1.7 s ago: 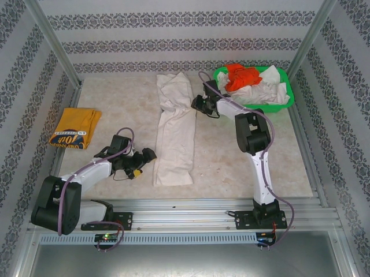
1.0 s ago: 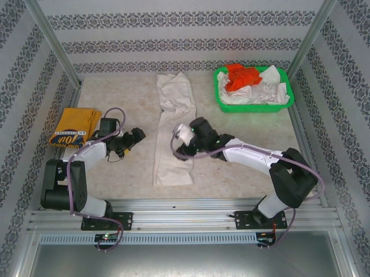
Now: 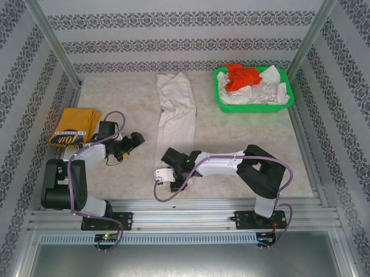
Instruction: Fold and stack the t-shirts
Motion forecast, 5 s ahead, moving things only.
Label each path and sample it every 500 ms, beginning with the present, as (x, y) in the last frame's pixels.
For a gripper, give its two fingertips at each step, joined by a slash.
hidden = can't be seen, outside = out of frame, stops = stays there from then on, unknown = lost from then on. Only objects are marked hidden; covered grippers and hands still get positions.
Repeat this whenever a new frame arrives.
white t-shirt with dark print: (175, 130) (177, 133) (178, 135) (178, 131) (178, 125) (177, 119) stops
robot's left gripper: (133, 151)/(145, 140) (133, 151)/(146, 140) (133, 142)/(146, 134) (129, 126)/(144, 136) (133, 142)/(146, 157) (134, 142)/(147, 156) stops
robot's right gripper: (170, 186)/(168, 176) (169, 181)/(169, 181) (175, 185)/(175, 184) (175, 164)/(175, 163) (173, 133)/(173, 132) (173, 121)/(173, 120) (172, 118)/(172, 117) (173, 116)/(173, 116) (176, 117)/(176, 116) (177, 121)/(180, 106) (174, 150)/(174, 137)

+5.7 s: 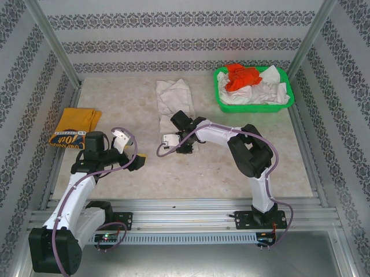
white t-shirt with dark print: (177, 117) (180, 125) (183, 132) (184, 134) (184, 133) (184, 131) (184, 129) (183, 126) (183, 123) stops
robot's left gripper: (136, 143)/(148, 156) (127, 137)/(144, 135) (152, 134)/(163, 129) (164, 123)/(168, 120) (167, 123)/(169, 122) (170, 126)/(170, 126) stops
robot's right gripper: (177, 148)/(177, 147) (182, 158)/(182, 157) (186, 159)/(186, 159) (187, 159)/(187, 159) (188, 157)/(188, 157) (186, 150)/(186, 150) (184, 125)/(184, 125) (181, 108)/(181, 108) (181, 102)/(181, 102) stops

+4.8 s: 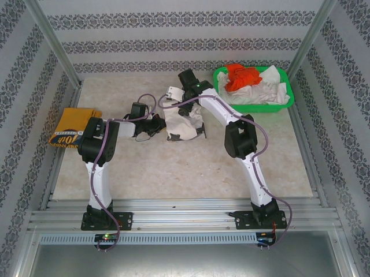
white t-shirt with dark print: (184, 121) (184, 121) (184, 121) (184, 121) (184, 124) (182, 131) (182, 135) (182, 135) (180, 135) stops
robot's left gripper: (170, 126)/(170, 126) (170, 126)/(170, 126) (167, 127)/(171, 123) (163, 127)/(171, 122) (168, 133)/(171, 132) (167, 139)/(168, 139) (157, 138)/(167, 135) (170, 127)/(172, 126) (169, 122)/(169, 122) (163, 129)/(164, 129) (158, 128)/(168, 125)
robot's right gripper: (181, 100)/(181, 100) (179, 104)/(182, 96) (185, 92)/(201, 82) (193, 112)/(209, 111) (194, 119)/(204, 120) (193, 131)/(201, 132) (193, 122)/(208, 124) (193, 117)/(200, 119) (192, 115)/(192, 115) (187, 114)/(187, 114) (188, 115)/(199, 115)

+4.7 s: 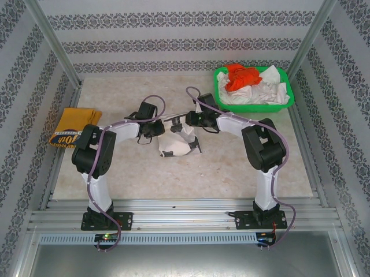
white t-shirt with dark print: (178, 135) (178, 135) (179, 135) (181, 134) (183, 133) (184, 132) (184, 132) (174, 132) (166, 131) stops
robot's left gripper: (164, 130)/(166, 129) (159, 120)/(170, 117) (169, 137)/(174, 135) (170, 136)/(175, 134) (170, 138)/(175, 135) (168, 135)/(178, 132) (162, 135)/(178, 129) (161, 139)/(176, 133) (150, 141)/(164, 133) (150, 136)/(165, 130) (150, 136)/(161, 130)
robot's right gripper: (187, 117)/(190, 117) (185, 114)/(197, 112) (192, 124)/(202, 124) (194, 114)/(204, 115) (185, 113)/(189, 114) (184, 107)/(198, 111) (194, 120)/(207, 123) (189, 129)/(196, 132) (175, 131)/(179, 132) stops

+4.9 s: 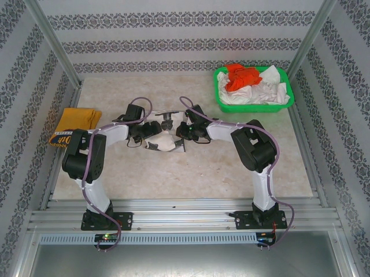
white t-shirt with dark print: (166, 131) (166, 131) (167, 130) (163, 130) (135, 131) (116, 128) (99, 123) (83, 119) (75, 118) (74, 122) (72, 125)
robot's left gripper: (150, 136)/(162, 130) (156, 135)/(163, 131) (161, 131)/(165, 129) (160, 129)/(160, 129) (130, 124)/(131, 124) (94, 124)/(95, 124) (81, 117)/(82, 117) (73, 112)/(74, 112) (67, 111)/(68, 111) (67, 117)/(68, 117) (48, 120)/(67, 112)
robot's right gripper: (177, 132)/(178, 132) (176, 132)/(178, 132) (177, 131)/(179, 131) (173, 125)/(186, 128) (164, 126)/(179, 121) (153, 127)/(167, 117) (153, 126)/(166, 117) (152, 126)/(166, 117) (152, 128)/(166, 120) stops

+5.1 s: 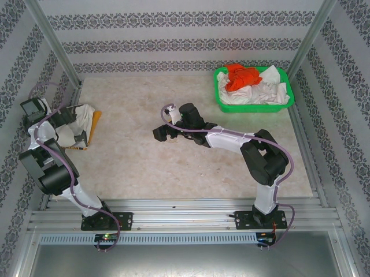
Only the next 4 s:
robot's left gripper: (48, 120)/(67, 111) (59, 125)/(75, 114) (65, 125)/(78, 112) (107, 130)/(125, 127) (103, 136)/(123, 135) (105, 130)/(124, 129) (104, 127)/(124, 126) (113, 125)/(132, 125) (110, 129)/(130, 129)
robot's right gripper: (153, 130)/(166, 121) (153, 130)/(166, 122) (163, 128)/(177, 121) (216, 109)/(236, 107) (248, 129)/(269, 133) (245, 125)/(265, 128) stops

